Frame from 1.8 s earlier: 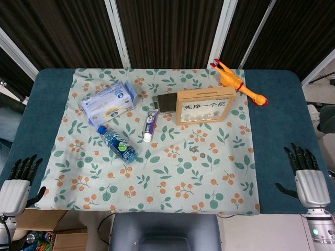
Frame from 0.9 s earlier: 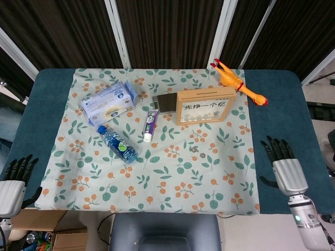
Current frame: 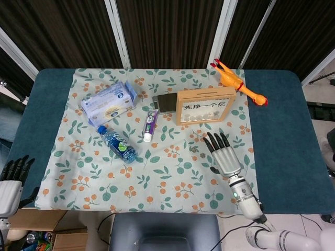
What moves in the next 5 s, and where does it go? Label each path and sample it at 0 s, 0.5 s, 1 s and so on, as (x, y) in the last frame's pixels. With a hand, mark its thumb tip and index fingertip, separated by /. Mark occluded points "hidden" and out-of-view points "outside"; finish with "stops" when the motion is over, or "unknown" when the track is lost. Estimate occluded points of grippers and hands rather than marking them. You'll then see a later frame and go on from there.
silver coin: (203, 155) (203, 155) (203, 155) (203, 155) (203, 155) (203, 155) (203, 155) (203, 156) (203, 156) (202, 153) (213, 120)
right robot hand: (210, 167)/(203, 138) (207, 167)/(203, 147) (205, 164)/(203, 148) (205, 162)/(203, 150) (205, 161)/(203, 152) (204, 160)/(203, 153) (204, 159)/(203, 155) (203, 159)/(203, 154) (203, 158)/(203, 154) (201, 154)/(202, 151) (213, 121)/(214, 118)

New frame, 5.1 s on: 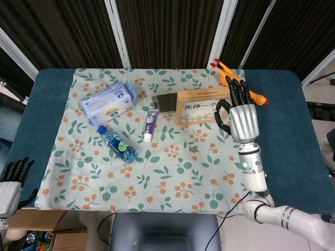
silver coin: (216, 112) (213, 87) (215, 89) (213, 92) (212, 105) (211, 114) stops
right robot hand: (216, 113)/(217, 110) (213, 88)/(214, 85) (214, 90)/(215, 88) (213, 93)/(213, 90) (211, 91)/(208, 75) (217, 113)/(211, 87) (219, 152)/(212, 128) (211, 159)/(204, 132) (202, 157)/(196, 136) (195, 155)/(191, 143) (195, 154)/(193, 146)

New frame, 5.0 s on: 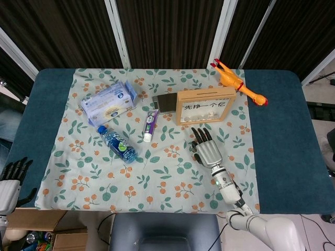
silver coin: (194, 150) (194, 150) (194, 150) (194, 151) (193, 151) (193, 151) (190, 144) (202, 105) (208, 86) hidden hidden
right robot hand: (195, 154)/(193, 146) (196, 153)/(194, 148) (195, 153)/(194, 149) (195, 153)/(193, 148) (193, 153)/(192, 149) (192, 152)/(192, 149) (190, 145)/(190, 142) (201, 106)/(203, 103) (207, 87)/(208, 85) (206, 90)/(205, 86) (204, 94)/(203, 88)

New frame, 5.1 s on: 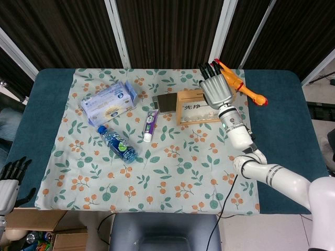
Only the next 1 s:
right robot hand: (204, 95)/(203, 88) (205, 95)/(202, 86) (226, 97)/(224, 73)

